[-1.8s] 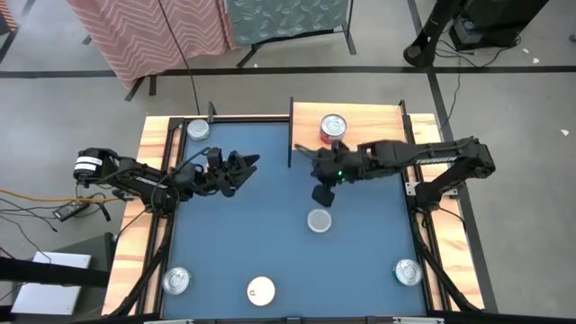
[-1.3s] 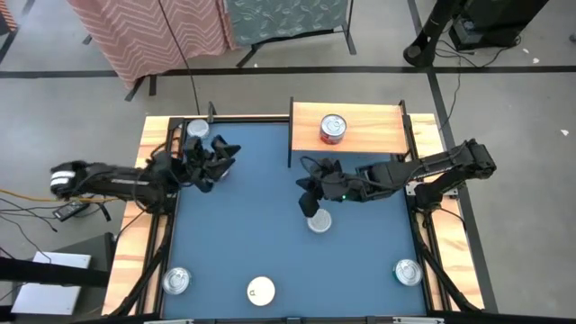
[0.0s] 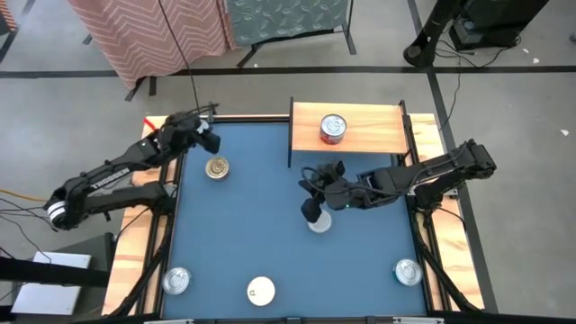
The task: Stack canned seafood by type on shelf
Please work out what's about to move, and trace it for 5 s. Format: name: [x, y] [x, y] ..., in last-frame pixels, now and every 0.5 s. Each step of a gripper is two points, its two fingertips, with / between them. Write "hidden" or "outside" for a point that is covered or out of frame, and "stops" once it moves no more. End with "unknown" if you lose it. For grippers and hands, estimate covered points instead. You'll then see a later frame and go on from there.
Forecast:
robot's left gripper: [202, 122]/[212, 126] [200, 118]/[211, 120] [203, 123]/[213, 125] [211, 122]/[220, 120] [204, 127]/[213, 126] [206, 129]/[215, 128] [207, 130]/[216, 130] [207, 138]/[215, 141] [205, 132]/[211, 136] [201, 137]/[202, 138] [203, 144]/[203, 144]
robot's right gripper: [300, 183]/[300, 183] [311, 155]/[311, 155] [351, 132]/[351, 132] [360, 128]/[360, 128] [366, 126]/[366, 126] [367, 126]/[367, 126] [367, 128]/[368, 128] [372, 131]/[372, 131] stops

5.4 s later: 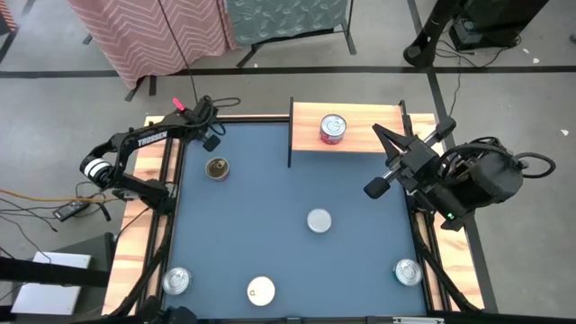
robot's left gripper: [199, 127]/[200, 127] [201, 131]/[201, 131] [211, 135]/[211, 135] [227, 129]/[227, 129] [186, 102]/[186, 102] [158, 117]/[158, 117] [196, 118]/[196, 118] [205, 114]/[205, 114] [205, 112]/[205, 112] [206, 116]/[206, 116] [209, 124]/[209, 124]
robot's right gripper: [373, 125]/[373, 125] [374, 124]/[374, 124] [374, 123]/[374, 123] [374, 120]/[374, 120] [373, 116]/[373, 116] [373, 112]/[373, 112] [373, 119]/[373, 119] [372, 123]/[372, 123] [373, 125]/[373, 125] [373, 127]/[373, 127] [375, 134]/[375, 134]

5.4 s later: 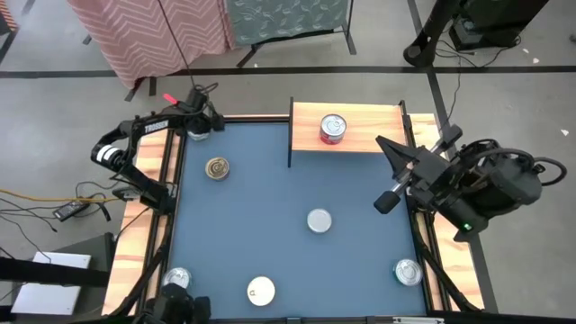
flat silver can: [198, 130] [202, 135] [211, 143] [218, 146] [225, 146] [235, 146] [240, 148] [242, 149] [242, 149] [242, 149] hidden
robot's left gripper: [209, 128]/[209, 128] [211, 136]/[211, 136] [219, 149]/[219, 149] [230, 148]/[230, 148] [238, 154]/[238, 154] [249, 148]/[249, 148] [251, 150]/[251, 150] [243, 158]/[243, 158] [240, 150]/[240, 150] [241, 156]/[241, 156] [243, 158]/[243, 158]
robot's right gripper: [377, 138]/[377, 138] [377, 140]/[377, 139] [378, 144]/[378, 144] [380, 150]/[380, 150] stops

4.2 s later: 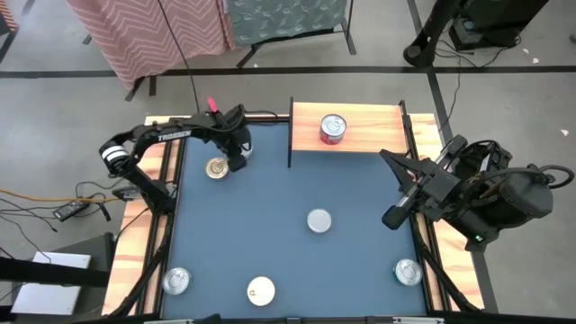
robot's left gripper: [241, 155]/[241, 155] [243, 154]/[243, 154] [243, 161]/[243, 161] [246, 159]/[246, 159] [242, 153]/[242, 153] [239, 162]/[239, 162] [243, 165]/[243, 165] [235, 167]/[237, 172] [241, 148]/[243, 165] [252, 119]/[253, 138] [239, 137]/[234, 154]

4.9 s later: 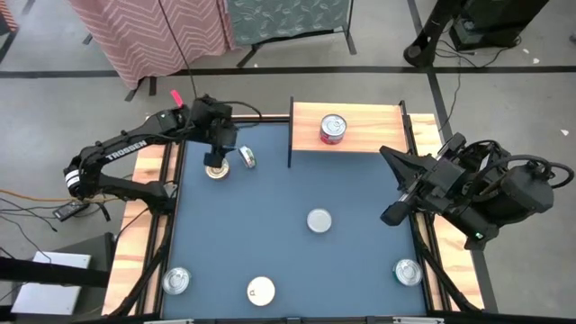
flat silver can: [247, 157] [247, 157] [247, 157] hidden hidden hidden hidden hidden [275, 131] [267, 115] [282, 104]
robot's left gripper: [240, 132]/[236, 150] [243, 143]/[235, 157] [251, 152]/[242, 165] [251, 151]/[240, 162] [254, 153]/[243, 162] [251, 151]/[242, 160] [248, 152]/[243, 158] [247, 150]/[242, 156] [275, 125]/[274, 133] [265, 113]/[267, 121] [272, 101]/[276, 107]
robot's right gripper: [380, 148]/[380, 148] [382, 152]/[382, 152] [383, 156]/[383, 156] stops

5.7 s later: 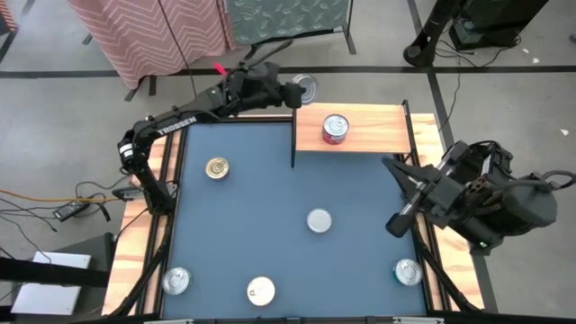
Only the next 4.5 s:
flat silver can: [303, 89] [271, 77] [240, 107] [272, 132] [296, 143] [302, 137] [302, 131] [301, 125] [309, 128] [322, 131]
red-labelled can: [336, 129] [336, 129] [336, 129] [336, 129] [336, 129] [336, 129] [336, 129] [336, 129] [336, 129] [348, 127]
robot's left gripper: [297, 87]/[303, 87] [250, 64]/[256, 64] [239, 118]/[244, 115] [272, 136]/[273, 132] [298, 145]/[300, 141] [299, 135]/[302, 132] [297, 127]/[300, 124] [297, 125]/[301, 122] [307, 127]/[311, 124] [316, 125]/[322, 123]
robot's right gripper: [382, 157]/[382, 157] [397, 116]/[397, 116] [406, 97]/[406, 96] [416, 87]/[416, 87] [416, 87]/[417, 87] [415, 100]/[416, 100] [416, 102]/[416, 101] [416, 101]/[416, 101] [416, 102]/[416, 101] [416, 107]/[416, 107]

